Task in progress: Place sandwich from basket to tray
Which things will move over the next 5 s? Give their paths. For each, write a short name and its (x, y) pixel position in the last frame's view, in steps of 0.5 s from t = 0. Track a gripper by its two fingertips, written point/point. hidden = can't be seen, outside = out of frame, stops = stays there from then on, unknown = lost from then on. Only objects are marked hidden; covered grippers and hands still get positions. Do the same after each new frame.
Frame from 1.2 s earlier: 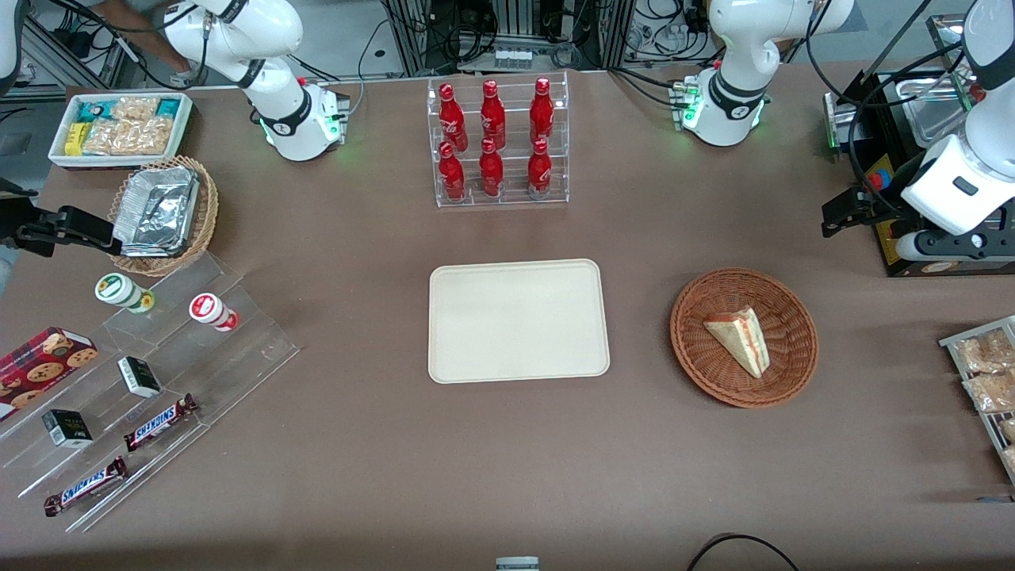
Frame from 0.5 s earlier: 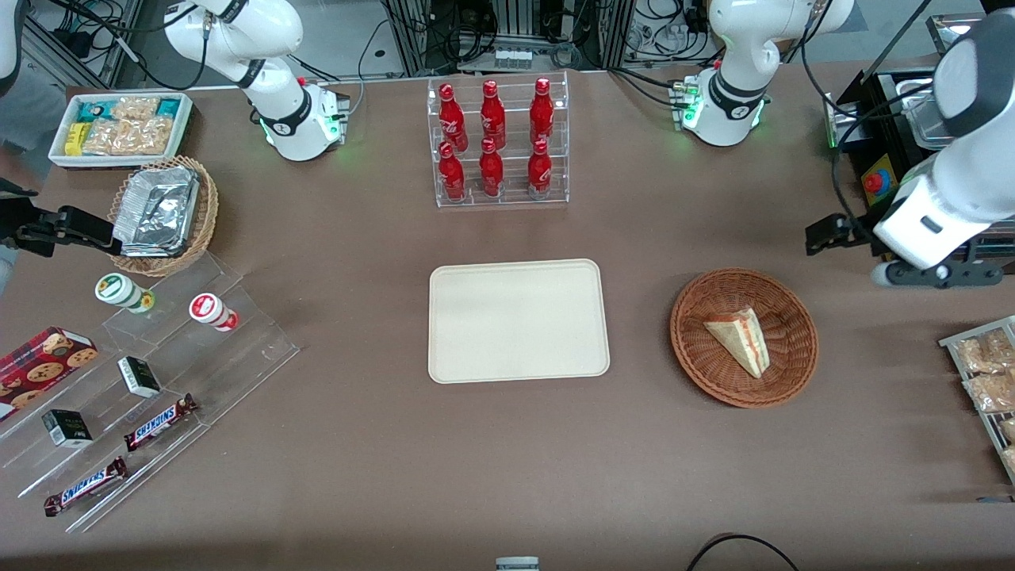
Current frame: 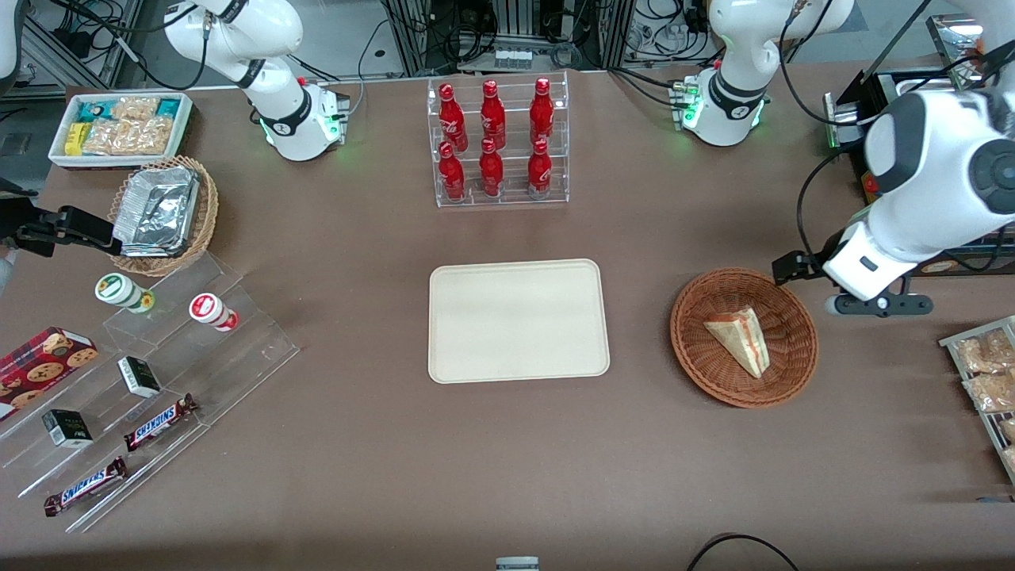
triangular sandwich: (741, 339) (741, 339) (741, 339) (741, 339) (741, 339) (741, 339) (710, 337) (668, 334) (620, 331) (550, 326) (518, 327)
gripper: (779, 281)/(832, 280) (758, 297)/(805, 292) (743, 311)/(781, 290) (737, 326)/(766, 297) (730, 333)/(758, 305) (729, 336)/(751, 313) (739, 330)/(748, 321) (700, 309)/(706, 305) (612, 305)/(619, 302) (542, 302)/(548, 299) (514, 307)/(521, 305)

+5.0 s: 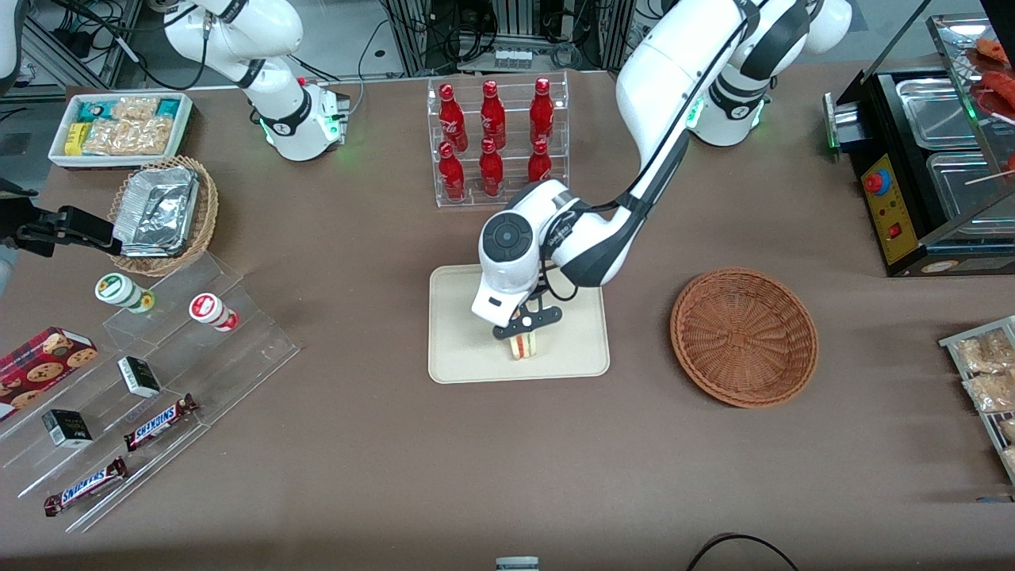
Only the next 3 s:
gripper: (514, 307)/(521, 305) (512, 310)/(521, 306) (496, 314)/(533, 299) (514, 287)/(562, 272) (608, 292)/(660, 274) (702, 275)/(758, 263) (741, 242)/(798, 234)

